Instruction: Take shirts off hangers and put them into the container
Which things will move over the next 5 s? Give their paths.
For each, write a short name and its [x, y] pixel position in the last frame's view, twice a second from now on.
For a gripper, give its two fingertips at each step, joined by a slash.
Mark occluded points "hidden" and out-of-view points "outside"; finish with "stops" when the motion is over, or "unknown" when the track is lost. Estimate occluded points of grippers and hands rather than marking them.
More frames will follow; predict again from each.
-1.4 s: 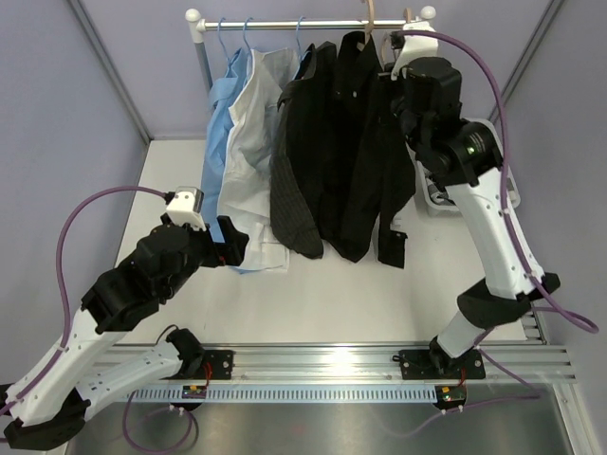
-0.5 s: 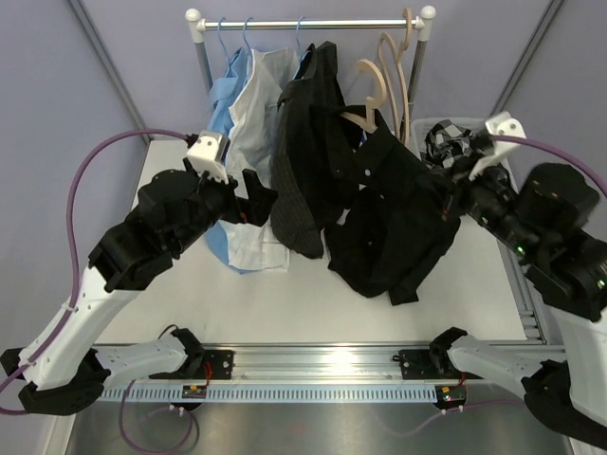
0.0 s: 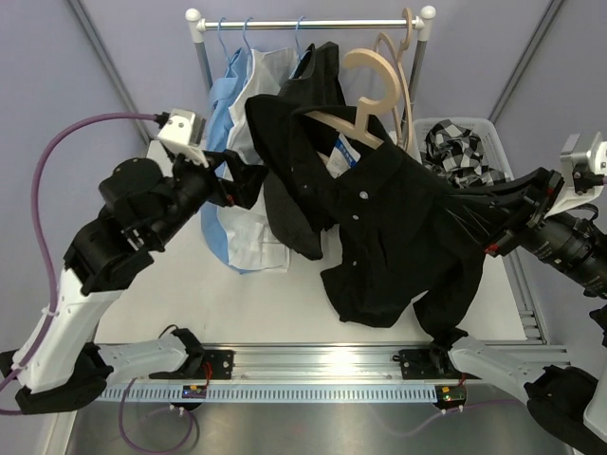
black button-up shirt: [379, 210] [354, 226] [328, 242] [318, 248] [318, 253] [318, 259] [320, 255] [324, 250] [327, 254] [324, 255] [321, 258]
beige hanger: [372, 147] [330, 168] [288, 190] [269, 198] [268, 203] [269, 208] [273, 203] [276, 197] [278, 198] [275, 200] [273, 209]
robot's left gripper: [226, 155]/[267, 166] [191, 163]/[231, 176] [249, 163]/[286, 171] [259, 160]/[285, 164] [259, 165]/[271, 167] [256, 178]/[268, 181] [261, 167]/[269, 169] [270, 166]/[277, 167] [278, 167]/[284, 168] [270, 171]/[276, 172] [263, 191]/[267, 193]
robot's right gripper: [437, 192]/[438, 190] [352, 208]/[353, 206] [332, 199]/[333, 197] [329, 199]/[330, 198] [328, 202]/[329, 201] [325, 213]/[326, 212] [331, 214]/[349, 196] [353, 187]/[383, 168] [296, 210]/[323, 193] [310, 194]/[310, 194] [342, 182]/[342, 182]

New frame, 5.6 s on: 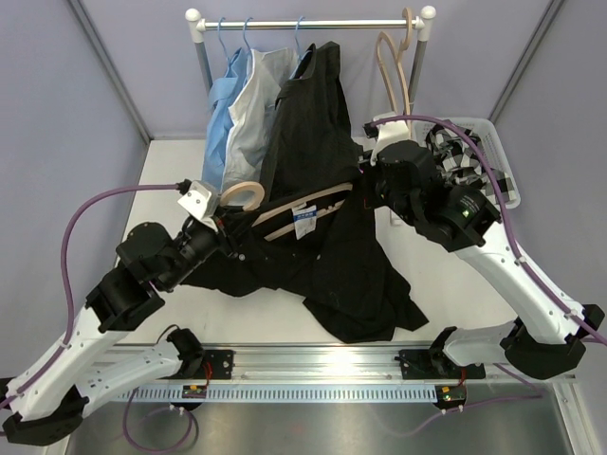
black button-up shirt: [318, 263] [314, 271] [310, 274] [308, 278] [308, 283] [308, 284] [308, 285] [310, 283] [316, 282] [321, 279] [323, 277]
beige hanger: [270, 220] [270, 229] [267, 218] [270, 215] [283, 228] [293, 236] [302, 243] [303, 243] [312, 241] [318, 233] [322, 228]
robot's left gripper: [252, 208]/[256, 210] [241, 217]/[245, 220] [249, 213]/[252, 216] [252, 204]/[254, 205] [281, 224]/[283, 226] [299, 226]/[300, 229] [300, 231]/[301, 233] [300, 226]/[301, 229] [266, 189]/[291, 223] [246, 199]/[280, 215] [278, 202]/[310, 213]
robot's right gripper: [364, 180]/[364, 180] [365, 192]/[365, 192] [350, 239]/[351, 238] [369, 239]/[396, 221] [346, 212]/[364, 176] [334, 243]/[339, 212] [339, 250]/[342, 230] [341, 246]/[341, 246] [353, 253]/[354, 252] [352, 245]/[352, 245] [350, 239]/[350, 239]

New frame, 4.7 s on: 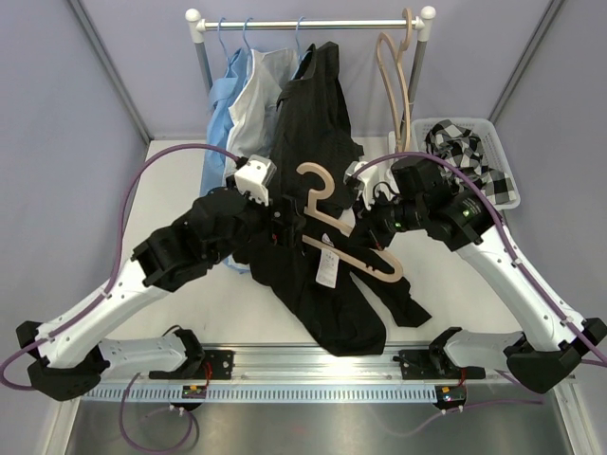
black button-up shirt: [322, 277] [324, 277] [319, 271] [310, 269] [306, 277] [303, 286] [302, 292] stops
beige hanger: [321, 228] [322, 228] [336, 232] [356, 236] [326, 221] [321, 199] [359, 169] [371, 146] [370, 118] [372, 95] [374, 82]
robot's left gripper: [267, 205]/[303, 218] [293, 206]/[305, 210] [259, 195]/[260, 195] [210, 205]/[210, 205] [223, 231]/[223, 231] [220, 214]/[238, 217] [204, 219]/[232, 223] [194, 224]/[233, 226] [193, 229]/[232, 231] [199, 235]/[236, 238] [198, 238]/[236, 241]
robot's right gripper: [350, 240]/[350, 240] [349, 238]/[350, 238] [366, 248]/[366, 247] [404, 263]/[405, 262] [393, 245]/[393, 245] [335, 234]/[335, 234] [376, 199]/[377, 199] [407, 182]/[407, 182] [377, 137]/[378, 137] [380, 112]/[380, 112] [380, 94]/[380, 94]

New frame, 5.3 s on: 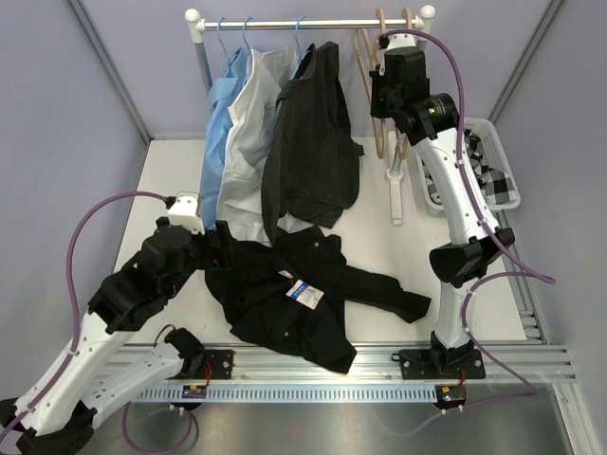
black button-up shirt: [302, 294] [302, 294] [302, 294] [302, 294] [341, 286] [381, 279] [424, 252] [446, 218] [457, 187] [492, 169] [506, 137]
beige hanger: [393, 83] [395, 83] [398, 82] [399, 82] [399, 84] [399, 85] [404, 83] stops
robot's left gripper: [199, 239]/[236, 241] [203, 240]/[240, 243] [206, 224]/[244, 227] [202, 222]/[240, 224] [198, 223]/[237, 225] [200, 223]/[239, 225] [198, 221]/[237, 224] [198, 221]/[237, 224] [194, 222]/[233, 226] stops
robot's right gripper: [377, 102]/[378, 102] [361, 127]/[397, 121] [320, 243]/[345, 221] [279, 294]/[303, 275] [294, 286]/[294, 286] [377, 256]/[377, 256] [458, 216]/[458, 216] [492, 183]/[492, 183] [506, 125]/[506, 125] [569, 106]/[569, 106] [590, 54]/[590, 54]

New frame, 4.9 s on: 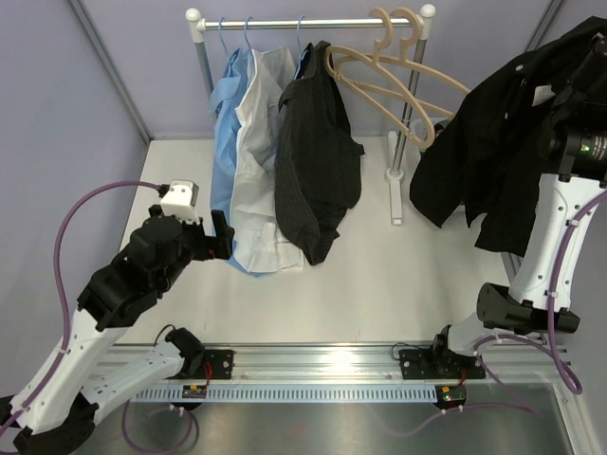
black button-up shirt: [506, 139] [506, 123] [478, 156] [451, 189] [448, 190] [447, 190] [447, 190] [447, 190] [450, 189] [459, 185] [466, 186]
robot's right gripper: [585, 63]/[585, 63] [583, 30]/[583, 30] [496, 137]/[496, 137] [481, 170]/[481, 170] [475, 168]/[497, 180] [492, 141]/[525, 161] [412, 221]/[436, 241] [398, 214]/[414, 231] [406, 215]/[406, 215] [493, 140]/[493, 140] [492, 159]/[492, 159]

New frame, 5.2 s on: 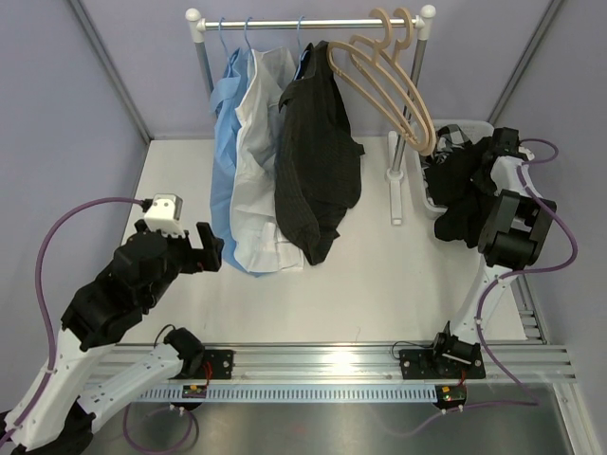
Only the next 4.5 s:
black button-up shirt: [468, 190] [468, 190] [468, 190] [468, 185] [466, 179] stops
robot's left gripper: [183, 238]/[222, 240] [184, 236]/[223, 237] [182, 233]/[221, 234] [182, 229]/[222, 231] [177, 230]/[217, 231] [179, 229]/[219, 229] [180, 229]/[219, 228] [169, 222]/[209, 221] [137, 215]/[182, 214] [120, 220]/[166, 217]
robot's right gripper: [479, 193]/[479, 193] [485, 170]/[500, 181] [476, 188]/[501, 208] [460, 229]/[460, 229] [491, 144]/[491, 144] [452, 177]/[452, 177] [455, 160]/[475, 173] [517, 93]/[558, 112] [502, 170]/[547, 184] [512, 182]/[563, 193]

